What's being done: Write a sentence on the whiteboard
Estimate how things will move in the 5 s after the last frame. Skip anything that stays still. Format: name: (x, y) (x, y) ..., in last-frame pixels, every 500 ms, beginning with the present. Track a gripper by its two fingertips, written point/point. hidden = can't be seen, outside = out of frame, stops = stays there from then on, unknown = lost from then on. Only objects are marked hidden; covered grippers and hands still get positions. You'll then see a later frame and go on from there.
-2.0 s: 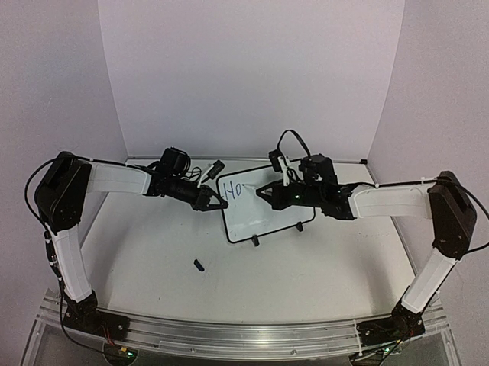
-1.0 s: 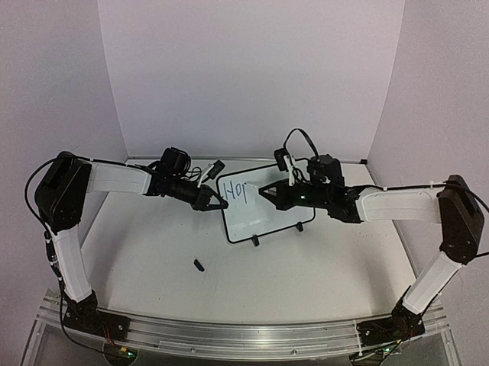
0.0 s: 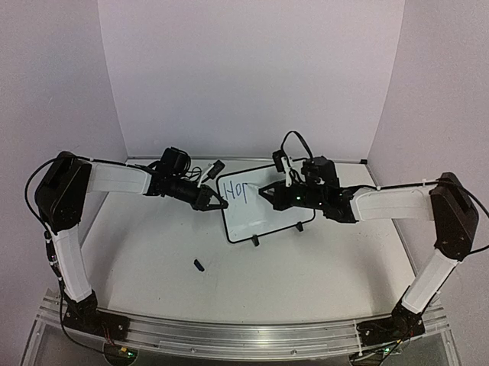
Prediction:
white marker pen: (261, 191) (260, 195) (261, 197) (263, 194) (264, 195) (265, 195) (268, 191) (269, 191) (269, 195) (268, 199) (272, 197)
right gripper: (259, 193)/(260, 189) (258, 197)/(259, 194) (259, 199)/(259, 196) (262, 197)/(262, 193) (263, 197)/(263, 193) (264, 197)/(264, 194) (266, 194)/(267, 190) (268, 193)/(269, 189) (267, 197)/(268, 193) (266, 202)/(268, 198) (270, 199)/(271, 195)

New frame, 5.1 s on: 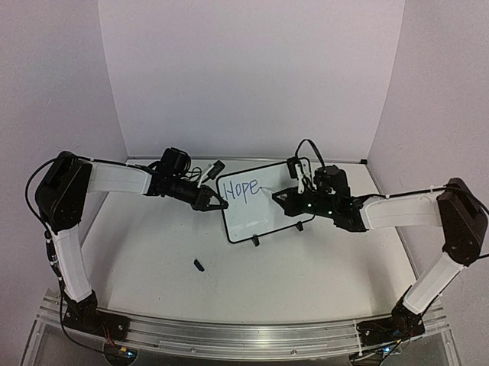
white marker pen: (274, 195) (279, 188) (286, 186) (283, 187) (283, 192) (287, 187) (284, 185) (283, 185) (286, 185) (286, 189) (287, 194)
right gripper: (272, 197)/(273, 194) (277, 192)/(278, 187) (285, 188)/(285, 185) (282, 189)/(282, 185) (281, 194)/(282, 190) (285, 189)/(286, 186) (283, 188)/(284, 184) (281, 187)/(282, 183) (284, 187)/(285, 183) (284, 191)/(286, 187) (285, 196)/(286, 192)

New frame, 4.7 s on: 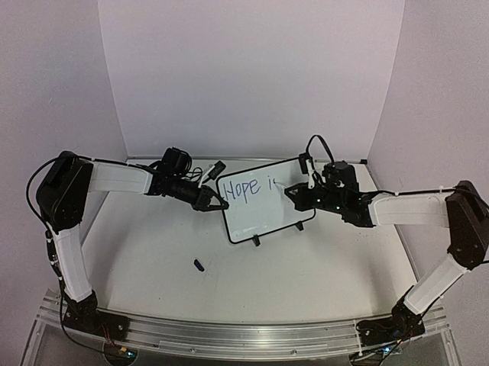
white marker pen: (287, 191) (287, 197) (287, 189) (287, 186) (289, 187) (291, 192) (293, 195) (288, 194) (272, 203) (250, 222) (249, 222)
right gripper: (284, 193)/(286, 189) (286, 199)/(286, 195) (285, 192)/(286, 188) (286, 188)/(287, 184) (288, 190)/(289, 186) (290, 194)/(291, 190) (292, 197)/(293, 193) (286, 196)/(287, 192) (269, 206)/(271, 201) (247, 225)/(248, 220) (246, 225)/(248, 221)

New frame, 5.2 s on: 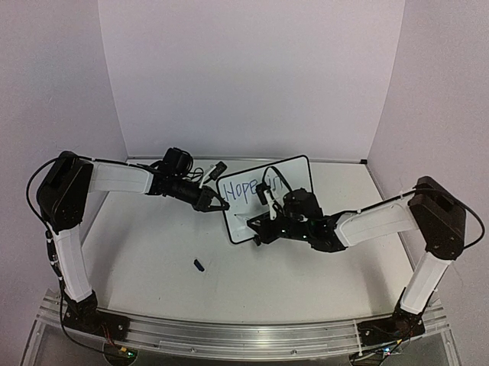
white marker pen: (249, 222) (246, 225) (249, 229) (251, 234) (249, 232) (252, 224) (253, 223) (255, 227) (254, 226) (253, 224) (252, 221)
right gripper: (247, 224)/(248, 220) (244, 227)/(245, 223) (247, 232)/(247, 228) (249, 236)/(250, 233) (247, 234)/(248, 231) (249, 227)/(251, 223) (251, 226)/(253, 222) (252, 230)/(254, 225) (252, 229)/(254, 225) (251, 226)/(252, 222) (250, 223)/(251, 220)

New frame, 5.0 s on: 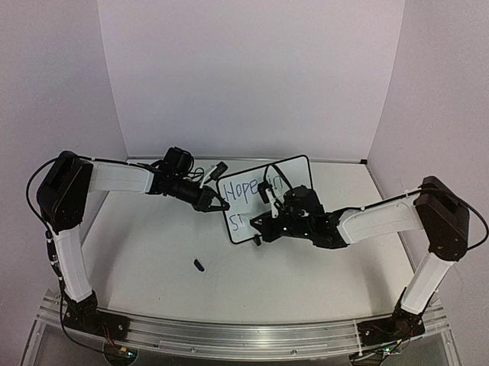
white marker pen: (252, 221) (255, 221) (258, 222) (262, 230) (260, 222) (258, 220) (259, 220) (261, 219) (264, 224) (268, 226) (269, 220)
right gripper: (250, 223)/(251, 220) (253, 224)/(254, 220) (255, 224)/(257, 220) (260, 232)/(261, 228) (258, 224)/(259, 220) (256, 222)/(257, 218) (257, 222)/(258, 218) (259, 222)/(260, 218) (263, 226)/(264, 222) (266, 229)/(267, 225) (267, 222)/(268, 218)

